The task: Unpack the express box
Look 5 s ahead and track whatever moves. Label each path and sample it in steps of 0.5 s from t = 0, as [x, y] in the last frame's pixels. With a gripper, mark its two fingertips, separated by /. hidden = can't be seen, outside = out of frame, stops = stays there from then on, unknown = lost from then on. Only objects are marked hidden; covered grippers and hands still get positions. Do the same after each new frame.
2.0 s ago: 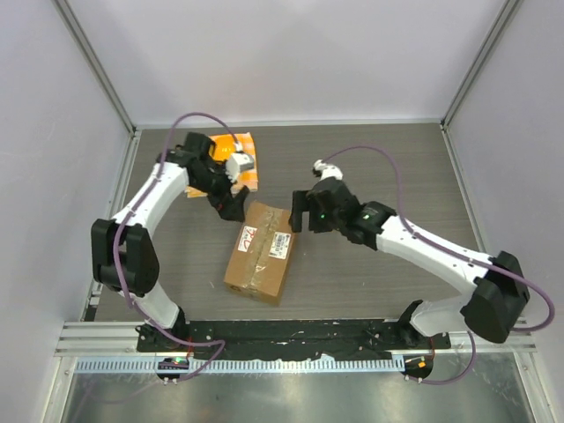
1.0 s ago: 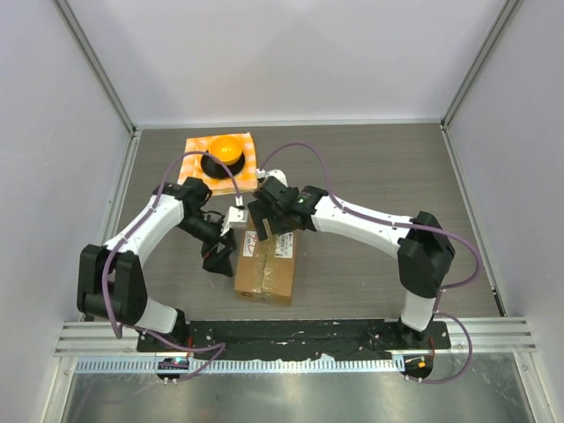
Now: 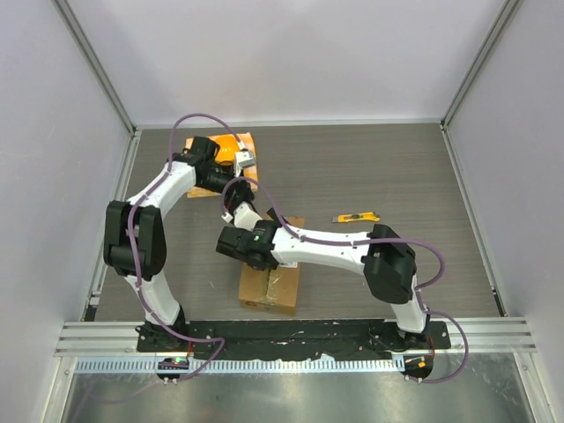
large cardboard shipping box: [272, 263] [281, 263] [284, 263] [287, 265] [290, 266] [300, 258] [299, 259] [295, 269] [294, 273] [291, 273] [289, 273]
robot's left gripper: [254, 198]/[259, 216] [258, 216]/[261, 234] [263, 226]/[264, 246] [263, 226]/[262, 248] [263, 227]/[261, 250] [268, 232]/[264, 255] [249, 247]/[248, 268] [237, 185]/[238, 205] [253, 228]/[251, 241] [249, 239]/[251, 252] [252, 238]/[255, 252]
robot's right gripper: [273, 253]/[294, 232] [282, 251]/[293, 235] [289, 249]/[299, 232] [293, 235]/[294, 234] [297, 231]/[298, 231] [309, 235]/[309, 235] [323, 228]/[323, 227] [301, 238]/[302, 238] [290, 238]/[290, 237] [285, 242]/[285, 241] [284, 243]/[284, 242]

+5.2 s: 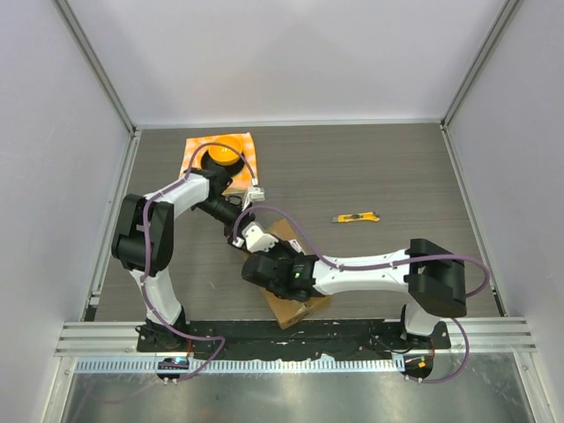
large cardboard shipping box: [288, 273] [293, 272] [296, 264] [297, 253] [298, 242] [294, 243] [295, 242] [294, 242] [291, 244] [289, 248] [287, 250]
small reddish-brown package: hidden [298, 264] [298, 258] [298, 248] [297, 238] hidden hidden hidden hidden hidden hidden
robot's left gripper: [254, 242]/[256, 253] [259, 244]/[260, 252] [258, 244]/[258, 253] [246, 227]/[250, 244] [260, 215]/[271, 234] [264, 217]/[281, 231] [270, 222]/[288, 237] [269, 223]/[286, 239] [253, 218]/[270, 236] [255, 229]/[266, 239] [264, 241]/[264, 241]
robot's right gripper: [287, 241]/[287, 241] [296, 236]/[297, 236] [307, 221]/[307, 221] [309, 220]/[309, 220] [307, 201]/[307, 201] [296, 205]/[297, 205] [295, 205]/[296, 205] [296, 205]/[296, 205] [292, 206]/[293, 206] [295, 211]/[295, 211] [296, 216]/[296, 216]

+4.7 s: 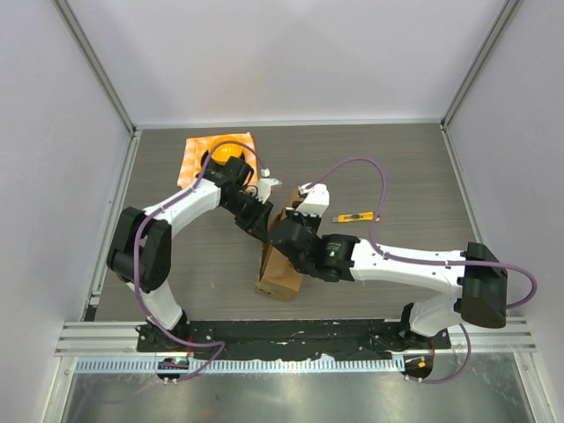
large cardboard shipping box: [288, 248] [286, 252] [277, 252] [268, 248] [261, 245] [257, 242] [255, 241] [259, 245] [257, 251] [253, 256] [252, 258]
small reddish-brown package: hidden hidden [276, 246] [266, 243] [260, 241] hidden hidden [255, 241] [253, 245] [249, 250] [253, 252]
robot's left gripper: [261, 235]/[265, 238] [264, 241]/[264, 241] [249, 223]/[249, 223] [241, 222]/[243, 222] [245, 216]/[250, 219] [249, 213]/[255, 216] [258, 212]/[261, 214] [257, 214]/[257, 214] [248, 214]/[248, 214] [242, 216]/[242, 216] [231, 202]/[231, 202]
robot's right gripper: [294, 212]/[294, 212] [301, 219]/[301, 219] [315, 232]/[315, 232] [309, 236]/[309, 236] [287, 223]/[288, 223] [278, 219]/[279, 219] [273, 219]/[273, 219] [282, 225]/[282, 225] [287, 235]/[288, 235] [289, 245]/[289, 245] [300, 266]/[301, 266]

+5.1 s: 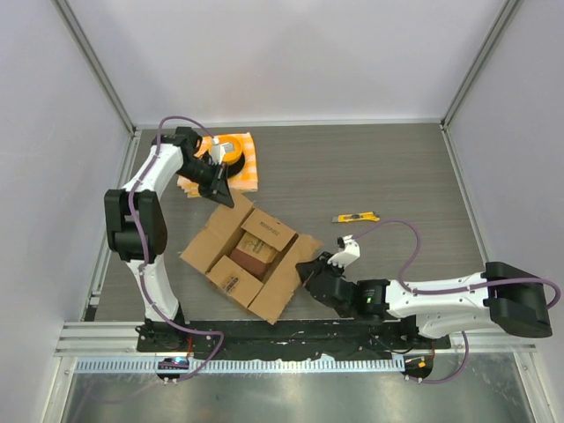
large cardboard shipping box: [251, 258] [251, 251] [265, 253] [275, 251] [281, 249] [286, 248] [290, 247] [290, 247] [290, 247] [287, 244] [283, 240]
small reddish-brown package: [255, 253] [256, 249] [269, 251] [278, 248] [283, 246] [286, 245] [290, 242] [305, 228] [320, 214] [348, 214] [387, 226]
robot's left gripper: [232, 204]/[232, 204] [242, 202]/[242, 202] [252, 203]/[252, 203] [247, 207]/[247, 207] [246, 207]/[246, 207] [247, 210]/[248, 210] [248, 213]/[248, 213] [248, 214]/[248, 213] [247, 213]/[247, 213] [246, 211]/[247, 211] [237, 209]/[238, 208]
robot's right gripper: [300, 268]/[300, 268] [318, 271]/[345, 270] [278, 209]/[296, 207] [264, 259]/[284, 255] [284, 259]/[305, 255] [291, 247]/[312, 245] [295, 238]/[312, 236] [299, 238]/[300, 238] [313, 213]/[313, 213] [396, 209]/[396, 209] [417, 228]/[418, 228]

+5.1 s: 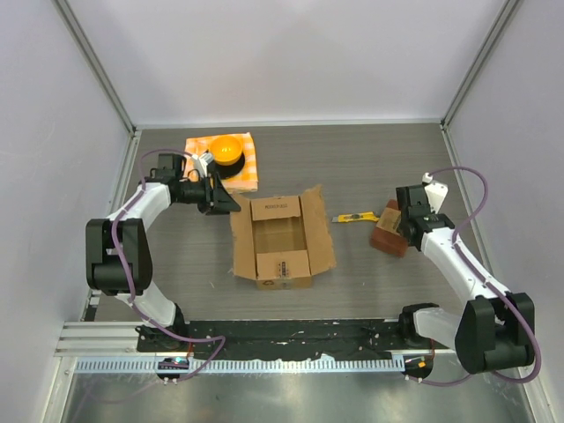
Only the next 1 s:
robot's left gripper: [235, 211]/[240, 208] [226, 203]/[239, 201] [197, 187]/[221, 190]
robot's right gripper: [410, 229]/[418, 233] [383, 194]/[413, 206] [331, 186]/[361, 189]

